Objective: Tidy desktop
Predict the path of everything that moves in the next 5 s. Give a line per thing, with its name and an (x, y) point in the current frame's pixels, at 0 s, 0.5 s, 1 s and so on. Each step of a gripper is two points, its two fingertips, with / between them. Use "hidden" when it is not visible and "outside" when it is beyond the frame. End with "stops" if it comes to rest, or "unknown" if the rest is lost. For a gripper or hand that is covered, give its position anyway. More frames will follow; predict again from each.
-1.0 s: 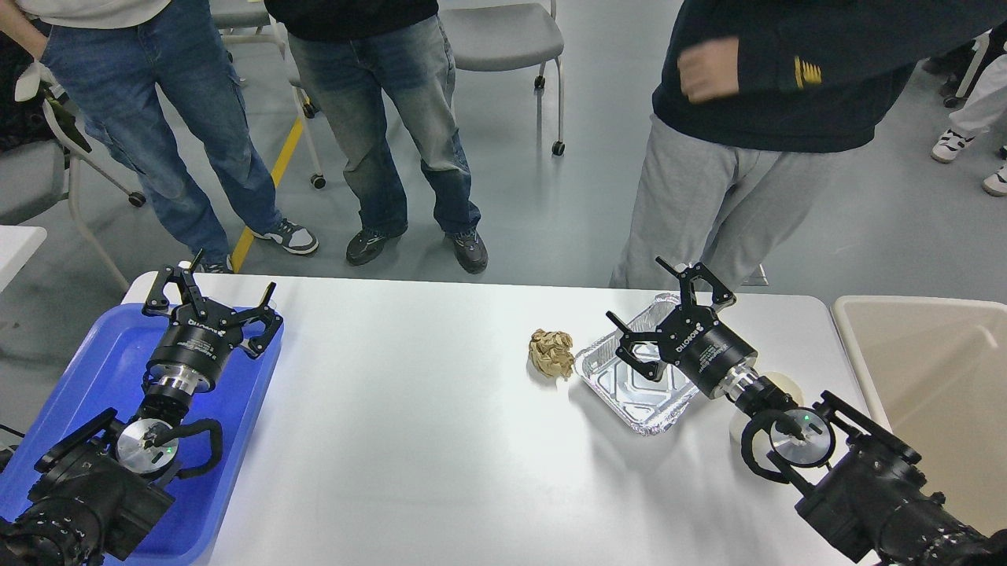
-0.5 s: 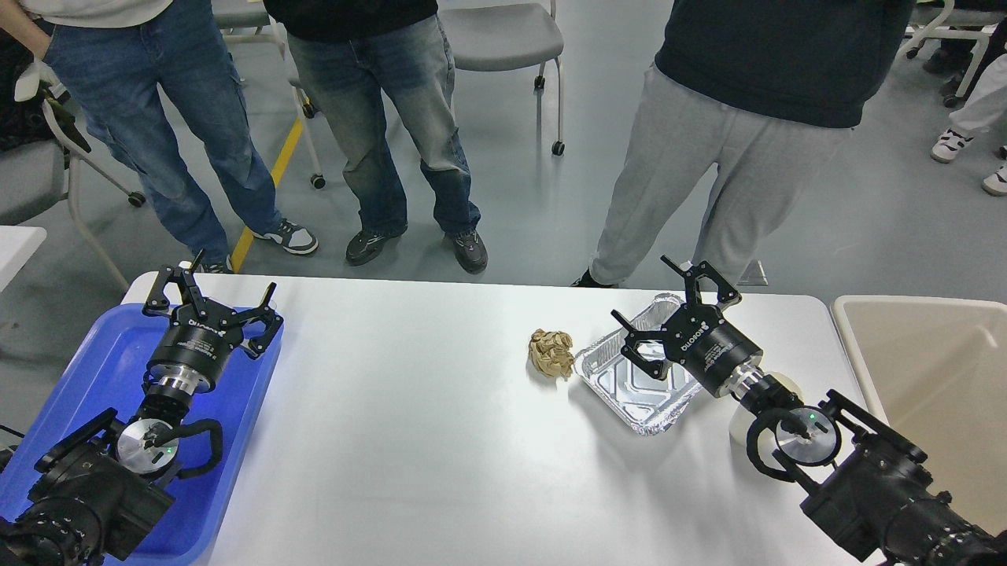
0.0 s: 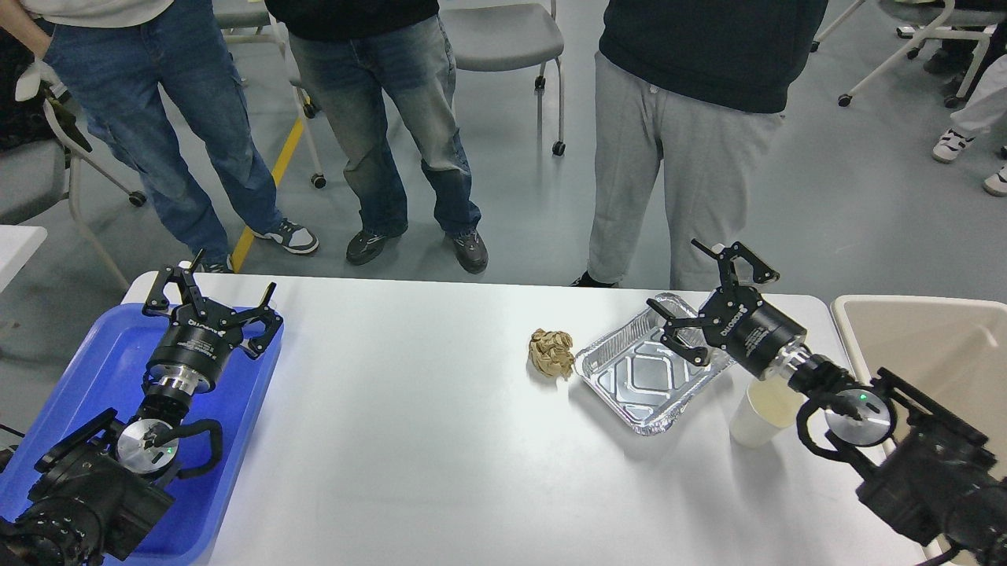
white paper cup: (766, 409) (766, 409) (766, 409) (766, 409) (766, 409) (766, 409) (765, 409) (774, 409) (789, 397) (862, 323) (963, 245)
robot's right gripper: (675, 227)/(636, 282) (741, 157)/(712, 224) (771, 150)/(785, 214) (768, 286)/(825, 307) (763, 337)/(824, 344) (768, 365)/(828, 370) (767, 370)/(806, 373) (786, 379)/(786, 379) (798, 366)/(798, 366) (871, 295)/(871, 295) (978, 228)/(978, 228)

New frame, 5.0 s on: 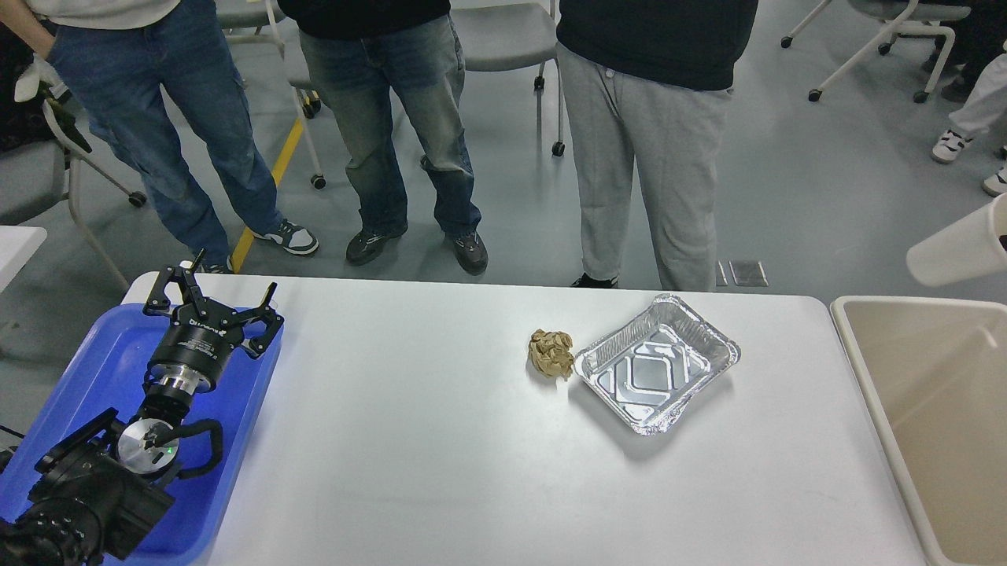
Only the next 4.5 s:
white paper cup: (963, 245) (1005, 202) (1004, 295) (976, 388) (966, 405) hidden hidden hidden hidden hidden
robot's right gripper: (978, 228)/(978, 228) outside outside (1005, 383)/(1005, 383) (1001, 385)/(987, 420) (998, 368)/(974, 426) (919, 250)/(887, 307) (774, 97)/(726, 160) (643, 116)/(590, 173) (640, 179)/(588, 228)

